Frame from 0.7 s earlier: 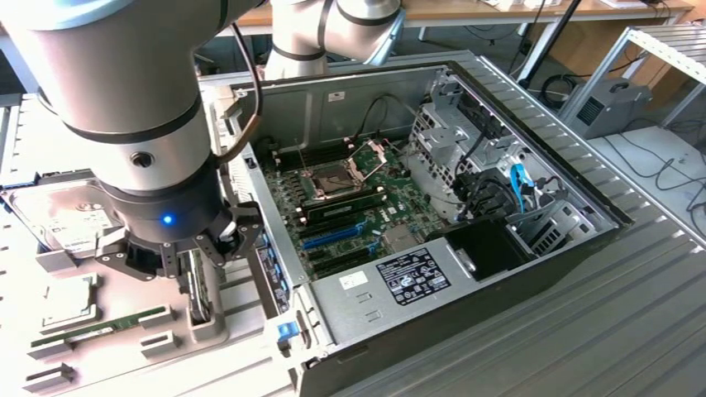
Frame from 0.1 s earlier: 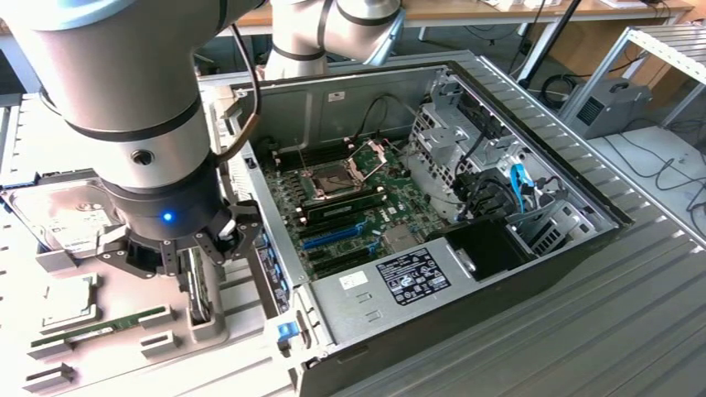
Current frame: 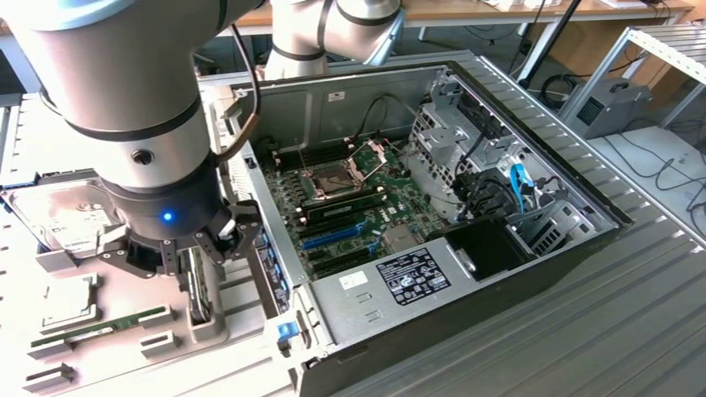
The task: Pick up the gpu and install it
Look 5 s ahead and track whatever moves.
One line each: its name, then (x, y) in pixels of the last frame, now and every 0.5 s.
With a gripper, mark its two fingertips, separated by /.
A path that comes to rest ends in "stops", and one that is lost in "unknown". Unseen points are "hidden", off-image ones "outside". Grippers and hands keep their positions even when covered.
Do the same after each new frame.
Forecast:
black two-finger gripper: (184, 291)/(222, 281) (184, 290)/(222, 280) (184, 288)/(221, 278) (183, 286)/(220, 276) (182, 284)/(219, 275) (181, 281)/(217, 271) (175, 279)/(212, 269) (166, 279)/(203, 269) (159, 278)/(196, 269) (155, 276)/(192, 267) (151, 275)/(189, 266)

